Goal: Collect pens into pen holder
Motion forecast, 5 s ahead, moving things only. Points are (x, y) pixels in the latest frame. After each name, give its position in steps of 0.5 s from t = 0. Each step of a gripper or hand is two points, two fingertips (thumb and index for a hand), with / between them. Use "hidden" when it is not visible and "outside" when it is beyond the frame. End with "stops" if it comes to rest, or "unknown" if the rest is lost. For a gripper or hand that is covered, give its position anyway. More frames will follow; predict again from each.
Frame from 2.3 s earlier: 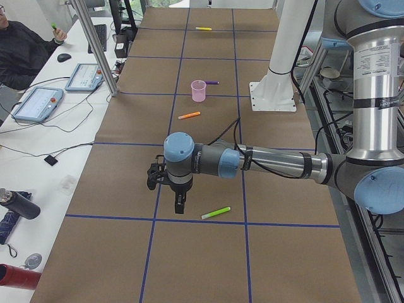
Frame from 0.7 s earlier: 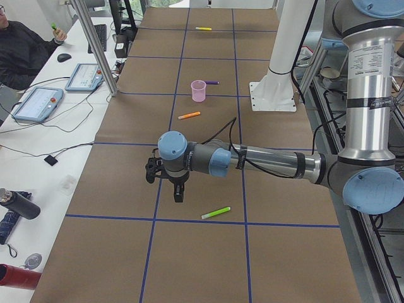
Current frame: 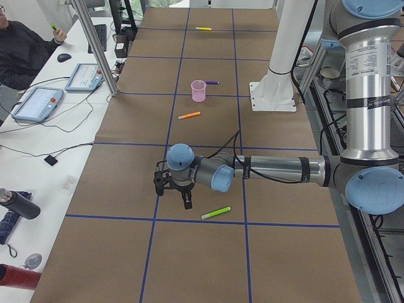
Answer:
robot's left gripper: (188, 205)/(185, 185) (204, 215)/(198, 196) (210, 218)/(202, 200) (208, 224)/(201, 206) (208, 222)/(202, 206) (209, 220)/(204, 207) (211, 219)/(207, 207) (214, 219)/(210, 208) (215, 220)/(212, 210) stops

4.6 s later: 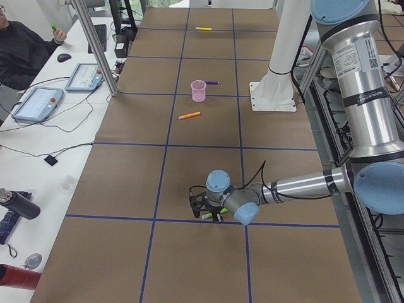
green marker pen: (216, 213) (216, 213) (216, 213) (215, 209) (211, 197) (202, 178) (181, 146) (161, 114) (161, 98) (167, 87) (173, 79)
robot's left gripper: (215, 220)/(212, 211) (214, 219)/(212, 212) (213, 218)/(211, 212) (213, 217)/(212, 212) (211, 208)/(210, 205) (198, 181)/(198, 178) (174, 149)/(173, 146) (157, 117)/(156, 114) (154, 93)/(153, 90) (160, 85)/(159, 82) (172, 81)/(171, 78)
robot's right gripper: (210, 7)/(209, 2) (210, 7)/(210, 3) (211, 7)/(210, 3) (211, 7)/(210, 3) (210, 7)/(210, 3) (211, 7)/(211, 3) (211, 8)/(211, 3) (205, 8)/(205, 4) (200, 16)/(200, 12) (200, 22)/(201, 17) (201, 26)/(201, 20)

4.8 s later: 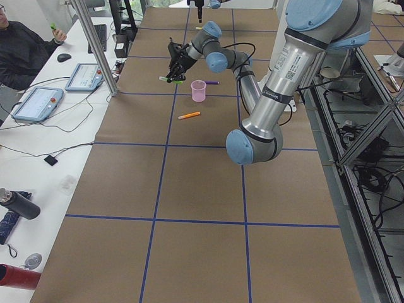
green marker pen: (171, 80) (175, 79) (179, 77) (179, 78) (180, 79) (180, 80) (180, 80) (181, 80) (182, 79) (183, 79) (185, 78)
robot's left gripper: (168, 82)/(167, 80) (174, 79)/(174, 76) (176, 79)/(175, 77) (176, 80)/(176, 78) (177, 81)/(176, 79) (177, 81)/(176, 79) (177, 82)/(176, 79) (176, 82)/(176, 79) (177, 82)/(177, 79) (180, 80)/(180, 77) (185, 79)/(184, 76)
robot's right gripper: (201, 24)/(201, 19) (202, 27)/(202, 22) (200, 28)/(200, 23) (199, 29)/(200, 24) (198, 31)/(200, 25) (199, 32)/(200, 27) (199, 32)/(200, 30) (200, 32)/(200, 30) (199, 31)/(199, 30) (196, 25)/(196, 24) (193, 22)/(193, 22)

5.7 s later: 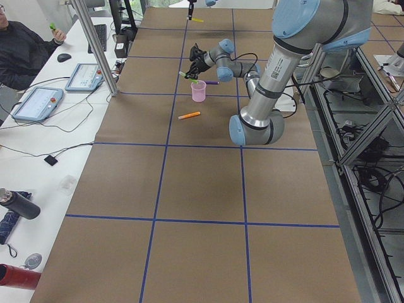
green marker pen: (189, 78) (189, 76) (192, 80) (195, 84) (198, 88) (199, 89) (199, 90) hidden hidden hidden hidden
yellow marker pen: (196, 20) (196, 20) (196, 19) (195, 18) (195, 17) (192, 13) (188, 8) (186, 9) (185, 13) (184, 20) (183, 27)
robot's left gripper: (186, 78)/(186, 76) (186, 76)/(187, 74) (188, 77)/(188, 75) (188, 82)/(189, 80) (190, 81)/(191, 74) (192, 81)/(195, 70) (187, 93)/(187, 82) (184, 108)/(181, 98) (184, 116)/(179, 106) (184, 118)/(180, 109) (185, 119)/(181, 110)
robot's right gripper: (191, 22)/(191, 21) (191, 22)/(191, 21) (190, 21)/(191, 21) (190, 21)/(191, 21) (190, 20)/(190, 19) (186, 13)/(186, 12) (182, 8)/(182, 7) (180, 7)/(180, 7) (177, 9)/(177, 9) (176, 17)/(176, 17) (178, 24)/(177, 24)

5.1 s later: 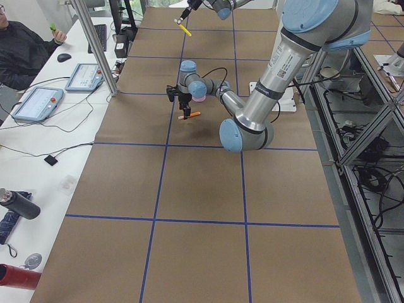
orange marker pen: (189, 116) (189, 116) (189, 116) (189, 116) (187, 111) (185, 107) (182, 105) (179, 102) (177, 100) stops
yellow marker pen: (183, 28) (184, 33) (186, 38) (186, 40) (186, 43) (186, 46) (188, 54) (191, 63) (192, 70) (194, 74) (195, 78)
robot's left gripper: (185, 119)/(181, 110) (186, 119)/(183, 112) (186, 119)/(184, 114) (186, 120)/(184, 116) (185, 118)/(185, 117) (181, 110)/(180, 108) (175, 105)/(174, 103) stops
robot's right gripper: (178, 25)/(177, 25) (179, 30)/(179, 30) (181, 35)/(180, 35) (181, 37)/(181, 37) (180, 38)/(179, 38) (181, 42)/(180, 42) (180, 52)/(179, 52) (182, 61)/(182, 60) (188, 68)/(188, 67) (189, 74)/(189, 73) (189, 76)/(189, 75)

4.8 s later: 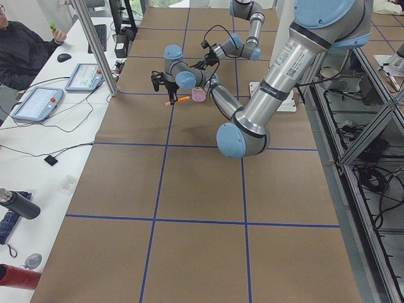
orange marker pen: (177, 100) (177, 94) (177, 87) (177, 81) (183, 78) (188, 74) (189, 75) (187, 78) (187, 80) (189, 81) (191, 83)
yellow marker pen: (194, 76) (196, 81) (197, 85) (198, 89) stops
small green handheld tool: (54, 28) (54, 28) (54, 28) (54, 28) (54, 28) (54, 28) (53, 27) (51, 27) (46, 29) (39, 34) (31, 38)
hand on the right: (54, 32)/(57, 29) (54, 32)/(57, 29) (54, 32)/(57, 29) (54, 32)/(57, 29) (54, 32)/(57, 29) (54, 32)/(57, 29) (53, 31)/(56, 29) (51, 31)/(54, 28) (47, 33)/(49, 30) (41, 36)/(42, 33) (35, 40)/(34, 36)
robot's left gripper: (173, 105)/(172, 102) (172, 101)/(172, 99) (170, 89)/(170, 87) (171, 82)/(171, 79) (185, 76)/(185, 73) (186, 75)/(187, 72) (183, 73)/(184, 70) (180, 78)/(180, 75) (182, 80)/(182, 78) (186, 82)/(186, 79) (186, 81)/(187, 79)
robot's right gripper: (189, 76)/(189, 75) (190, 75)/(189, 72) (192, 71)/(191, 67) (192, 70)/(191, 65) (193, 67)/(194, 62) (195, 72)/(199, 65) (196, 74)/(200, 67) (196, 74)/(200, 68) (196, 75)/(200, 68) (197, 76)/(201, 69) (199, 78)/(203, 71)

